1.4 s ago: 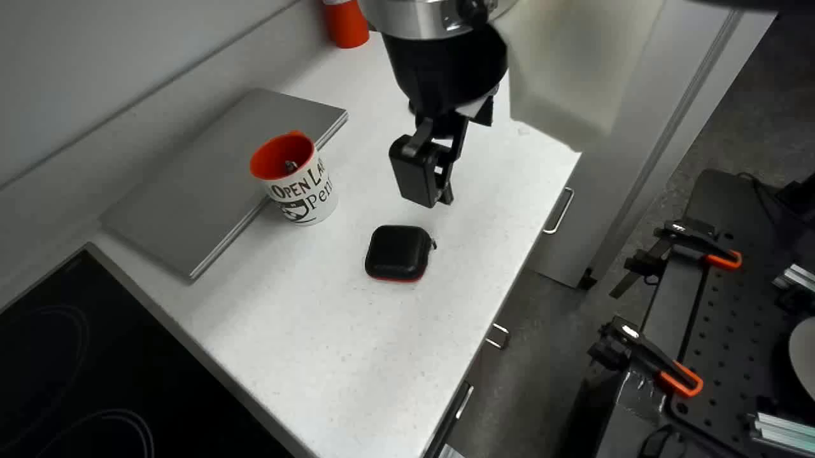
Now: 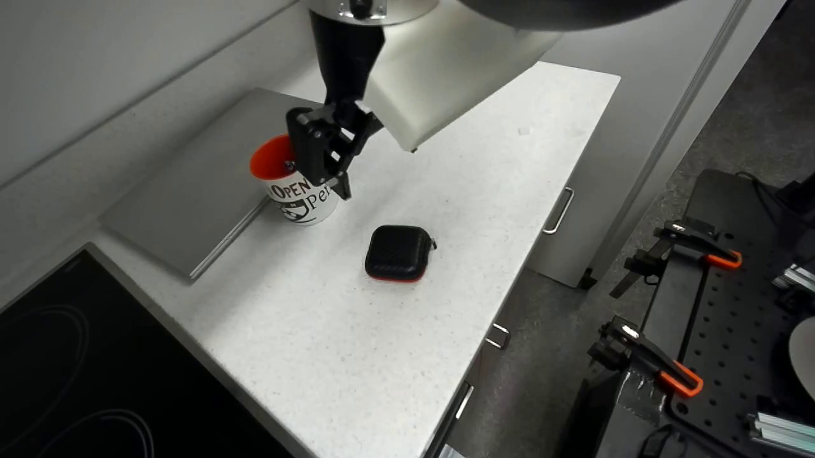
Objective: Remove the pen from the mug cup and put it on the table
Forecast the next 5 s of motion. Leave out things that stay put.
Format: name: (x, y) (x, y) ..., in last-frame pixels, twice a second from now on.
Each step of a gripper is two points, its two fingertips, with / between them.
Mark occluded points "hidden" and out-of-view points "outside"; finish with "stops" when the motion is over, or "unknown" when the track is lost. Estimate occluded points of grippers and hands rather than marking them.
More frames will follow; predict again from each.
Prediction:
black two-finger gripper: (345, 197)/(413, 151) (322, 192)/(396, 150) (284, 168)/(366, 130) (209, 142)/(308, 109) (151, 144)/(263, 110) (174, 166)/(274, 126) (211, 193)/(297, 150) (240, 197)/(318, 157) (259, 180)/(317, 155) (281, 167)/(304, 155) (286, 170)/(303, 162)

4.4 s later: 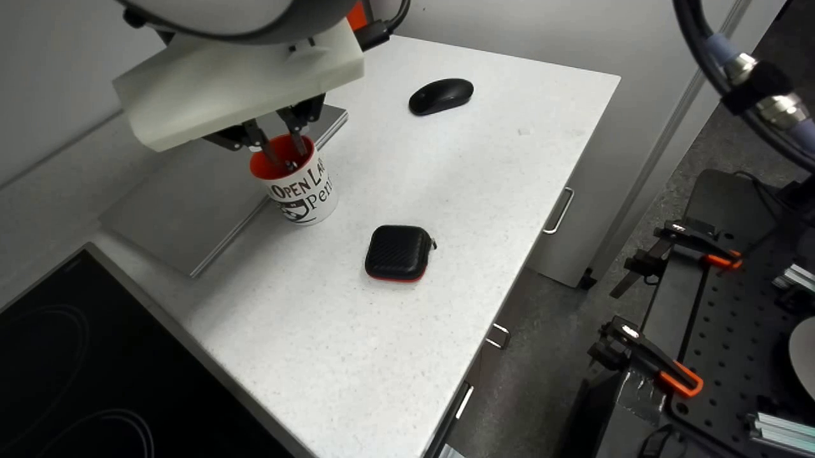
black pen: (299, 187) (299, 187) (299, 187) (299, 177) (302, 146) (307, 107) (344, 80) (359, 98) (362, 119) (365, 131) (367, 140)
black two-finger gripper: (280, 167)/(304, 154) (285, 170)/(303, 161) (288, 168)/(301, 162) (287, 154)/(295, 151) (289, 118)/(299, 115) (303, 68)/(315, 68) (349, 35)/(359, 37) (361, 55)/(372, 57) (360, 80)/(370, 81) (359, 93)/(370, 94) (355, 100)/(381, 100)

